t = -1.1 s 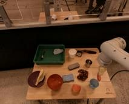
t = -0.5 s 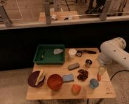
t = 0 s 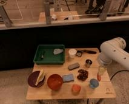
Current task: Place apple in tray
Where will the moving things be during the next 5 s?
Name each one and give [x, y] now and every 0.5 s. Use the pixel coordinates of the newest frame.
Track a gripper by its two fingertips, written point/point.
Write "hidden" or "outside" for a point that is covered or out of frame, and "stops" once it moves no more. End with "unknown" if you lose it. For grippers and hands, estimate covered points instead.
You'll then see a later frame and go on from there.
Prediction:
robot's right gripper: [100, 75]/[96, 60] [100, 75]/[96, 60] [100, 75]/[96, 60] [100, 75]/[96, 60] [97, 81]/[91, 65] [92, 99]/[83, 81] [90, 103]/[80, 84] [83, 97]/[74, 80] [81, 95]/[72, 81] [79, 94]/[70, 81] [77, 92]/[72, 85]

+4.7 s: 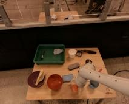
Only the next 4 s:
red apple: [76, 88] [77, 85] [78, 81] [75, 75] [72, 69] [69, 64] [63, 58] [55, 53] [54, 55]
robot's right gripper: [79, 94]/[70, 82] [76, 91]/[73, 86] [77, 83]/[77, 82] [74, 76]/[74, 75] [74, 76]/[74, 75] [69, 68]/[68, 67] [63, 59]/[61, 56] [56, 59]/[53, 50] [54, 61]/[53, 50]

